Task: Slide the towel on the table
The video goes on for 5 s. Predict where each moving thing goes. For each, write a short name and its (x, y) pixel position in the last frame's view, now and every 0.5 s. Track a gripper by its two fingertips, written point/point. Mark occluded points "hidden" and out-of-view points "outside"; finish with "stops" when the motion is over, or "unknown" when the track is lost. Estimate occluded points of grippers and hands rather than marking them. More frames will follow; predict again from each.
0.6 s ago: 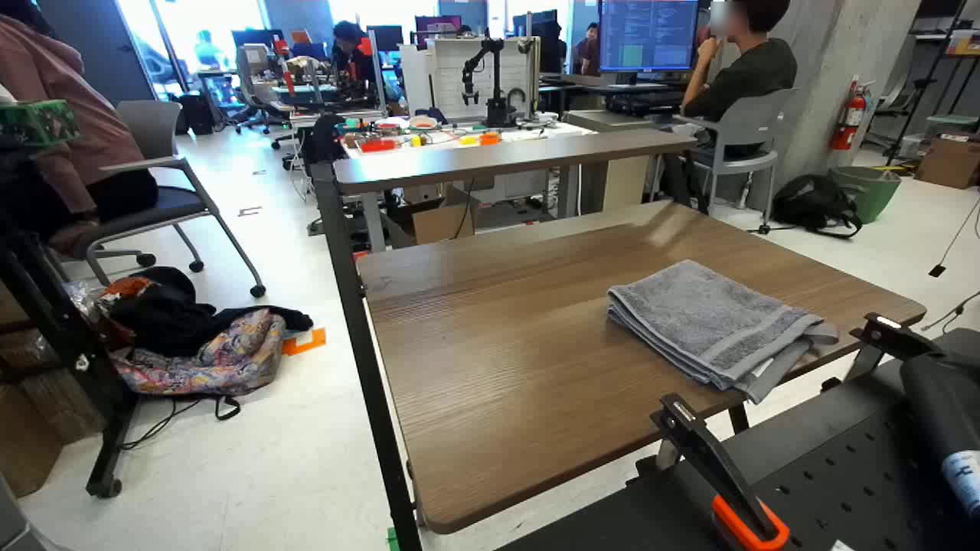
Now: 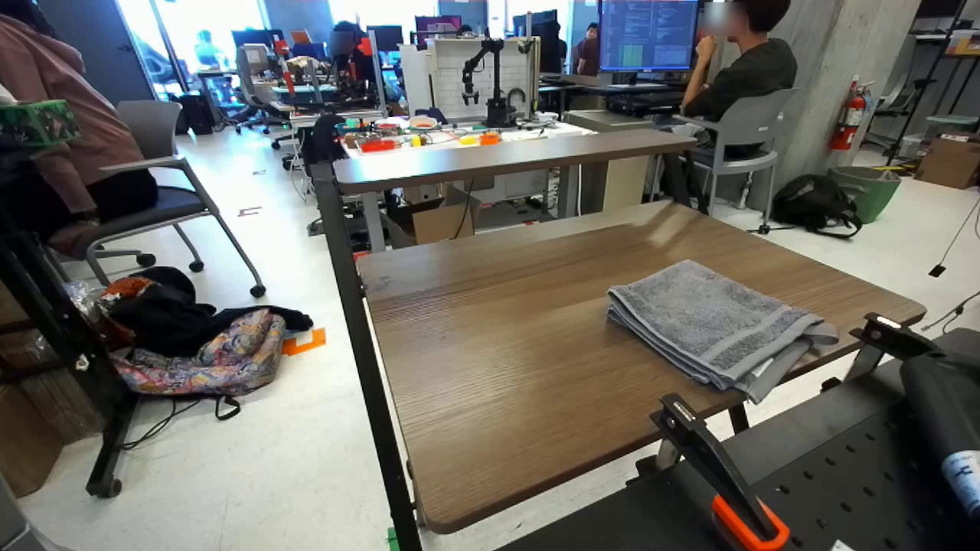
folded gray towel: (715, 324) (715, 324) (715, 324) (715, 324) (715, 324) (715, 324) (714, 326) (650, 300) (609, 287) (570, 275) (536, 265)
gripper: outside outside (756, 117)/(657, 141) (723, 204)/(640, 219) (734, 246)/(656, 252) (771, 286)/(692, 290) (768, 330)/(688, 328) (697, 305)/(627, 301) (644, 299)/(581, 295) (596, 287)/(537, 281) (572, 251)/(512, 246)

